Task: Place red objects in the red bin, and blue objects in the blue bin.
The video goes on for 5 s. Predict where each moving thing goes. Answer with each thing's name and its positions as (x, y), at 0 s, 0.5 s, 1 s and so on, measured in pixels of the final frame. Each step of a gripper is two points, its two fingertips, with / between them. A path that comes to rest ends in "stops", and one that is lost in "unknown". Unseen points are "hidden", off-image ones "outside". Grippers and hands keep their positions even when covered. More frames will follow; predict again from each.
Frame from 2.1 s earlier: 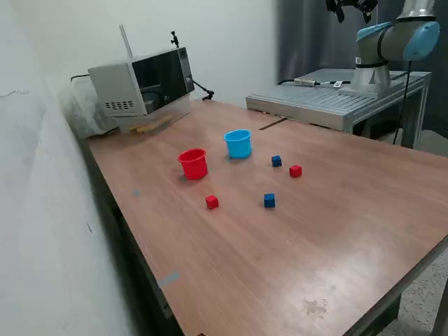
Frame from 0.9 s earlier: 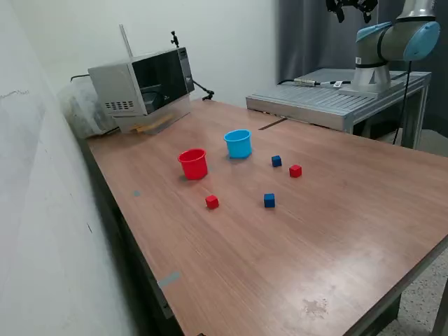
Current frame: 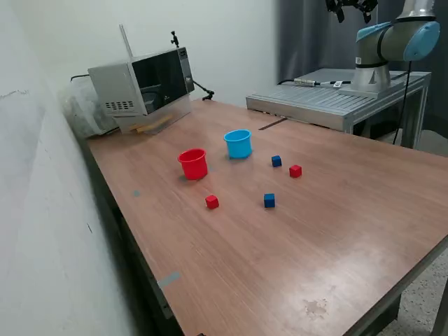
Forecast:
gripper: (342, 21)/(367, 21) (342, 21)/(367, 21) (342, 21)/(367, 21) (330, 21)/(355, 20) (310, 17)/(337, 13) (276, 63)/(302, 62) (269, 123)/(296, 127) (254, 149)/(279, 157) (233, 159)/(254, 169) (220, 171)/(239, 183) (218, 188)/(235, 202)

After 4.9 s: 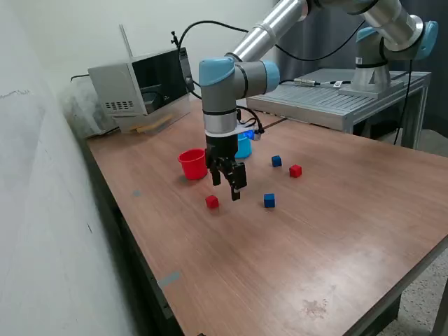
red cube: (212, 202) (212, 202) (212, 202) (212, 202) (212, 202) (212, 202) (212, 202) (212, 202) (212, 203) (212, 195) (211, 174)
gripper: (218, 186)/(236, 199) (211, 190)/(227, 204) (204, 185)/(219, 200) (203, 185)/(218, 200) (205, 186)/(221, 202) (210, 191)/(226, 206) (211, 193)/(227, 208) (208, 192)/(224, 207) (216, 204)/(216, 204) (215, 205)/(215, 205) (214, 177)/(214, 177)

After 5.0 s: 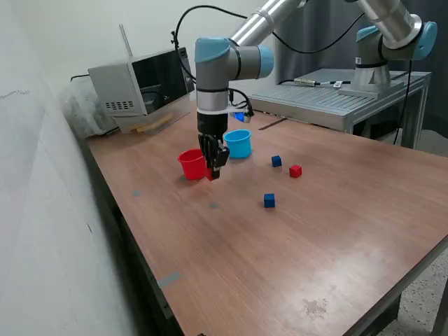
red cube: (211, 174) (204, 135) (203, 129) (199, 134) (195, 139) (192, 141) hidden hidden hidden hidden hidden
gripper: (214, 177)/(214, 177) (206, 138)/(206, 138) (205, 132)/(205, 132) (204, 139)/(204, 139) (198, 142)/(198, 142) (192, 144)/(192, 144) (189, 134)/(193, 146) (204, 137)/(212, 149) (245, 126)/(259, 136) (287, 143)/(307, 155) (323, 167)/(355, 180)

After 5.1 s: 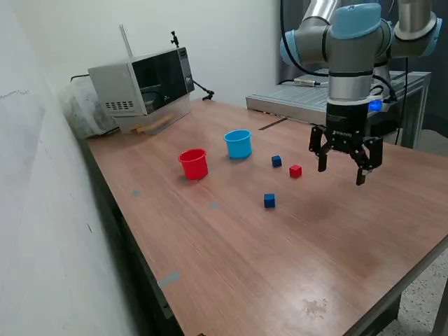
gripper: (324, 170)/(360, 182) (308, 176)/(347, 172) (295, 164)/(331, 155) (308, 159)/(345, 146) (298, 174)/(337, 163) (279, 186)/(317, 178) (260, 187)/(295, 181) (265, 193)/(299, 187) (262, 193)/(296, 189) (257, 195)/(292, 191) (253, 196)/(287, 193)

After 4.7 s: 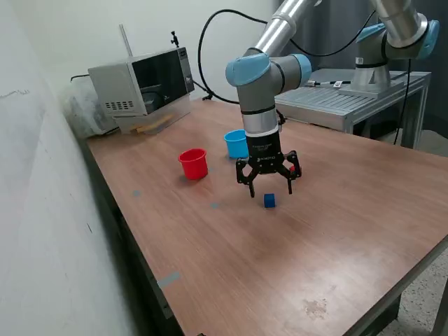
gripper: (255, 196)/(290, 192) (251, 196)/(285, 193) (252, 196)/(285, 193) (256, 197)/(289, 195) (256, 197)/(290, 196) (259, 199)/(294, 196) (261, 200)/(295, 198) (257, 199)/(291, 197) (254, 198)/(288, 197) (254, 200)/(287, 198) (264, 203)/(277, 202)

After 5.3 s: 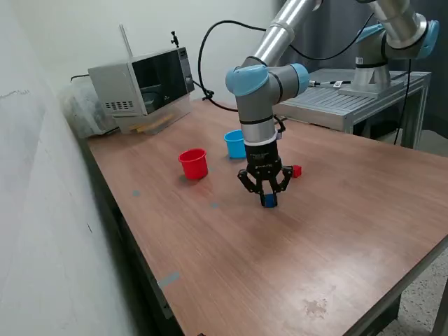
blue cube: (270, 200) (265, 193) (259, 168) (254, 144) (249, 119) (246, 119) (244, 119) (242, 118) hidden hidden hidden
gripper: (271, 204)/(271, 204) (266, 196)/(266, 196) (245, 146)/(245, 146) (239, 122)/(239, 122) (248, 122)/(248, 122) (250, 122)/(250, 122) (246, 122)/(246, 122) (241, 122)/(241, 122) (230, 119)/(251, 120) (238, 119)/(258, 120) (266, 118)/(288, 123)

